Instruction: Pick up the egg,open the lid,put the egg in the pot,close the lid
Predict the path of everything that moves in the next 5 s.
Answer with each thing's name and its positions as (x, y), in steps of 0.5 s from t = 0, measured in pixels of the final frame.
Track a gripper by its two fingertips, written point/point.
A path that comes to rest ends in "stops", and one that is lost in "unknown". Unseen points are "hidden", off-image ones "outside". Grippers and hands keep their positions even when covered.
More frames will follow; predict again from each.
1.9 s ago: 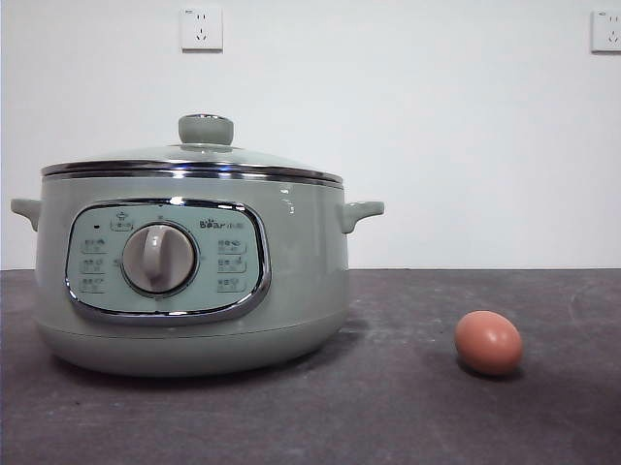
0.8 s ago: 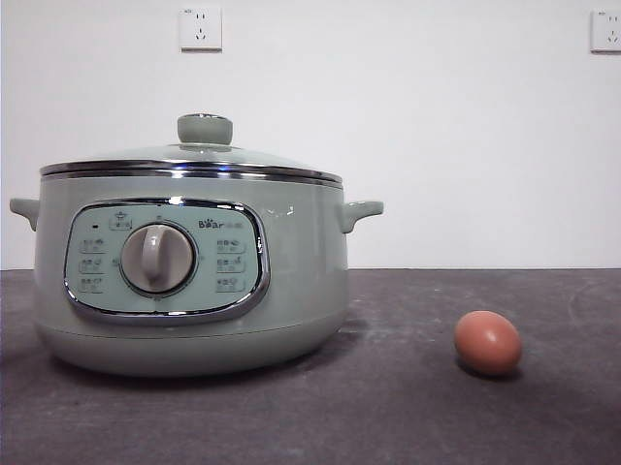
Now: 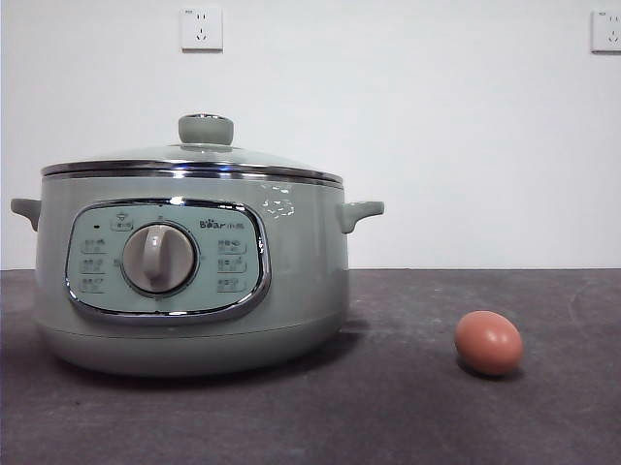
brown egg: (488, 343) (488, 343) (488, 343) (488, 343) (489, 340) (553, 223) (587, 170) (589, 165) (553, 139) (411, 49) hidden
glass pot lid with knob: (194, 157) (194, 157) (194, 157) (194, 157) (194, 157) (194, 157) (194, 157) (194, 155) (188, 122) hidden hidden
left gripper: outside outside outside outside outside (116, 32)/(160, 0) (178, 120)/(234, 107) (190, 137)/(237, 134) (181, 92)/(226, 88) outside outside
right gripper: outside (576, 63)/(619, 118) (469, 142)/(567, 186) (435, 311)/(532, 324) (448, 356)/(519, 358) (512, 244)/(575, 249) (547, 191)/(611, 200) (549, 185)/(612, 195) (510, 157)/(569, 171) (347, 85)/(391, 111) (234, 196)/(278, 210)

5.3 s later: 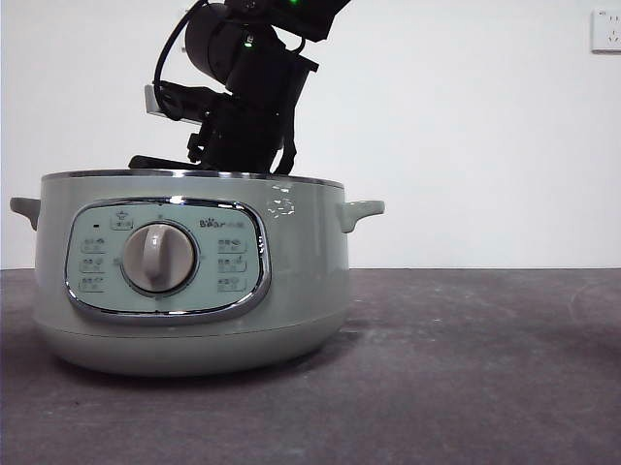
glass pot lid with knob: hidden hidden hidden (148, 17) (210, 98) (207, 143) (202, 152) (197, 156) stops
left gripper: outside outside outside outside (203, 60)/(251, 64) (200, 114)/(249, 114) (195, 127)/(244, 127) (191, 136)/(239, 135) (188, 140)/(237, 138) outside outside
right gripper: (175, 255)/(218, 264) (159, 260)/(226, 272) (216, 117)/(285, 136) outside outside outside outside outside outside outside (542, 12)/(619, 53)

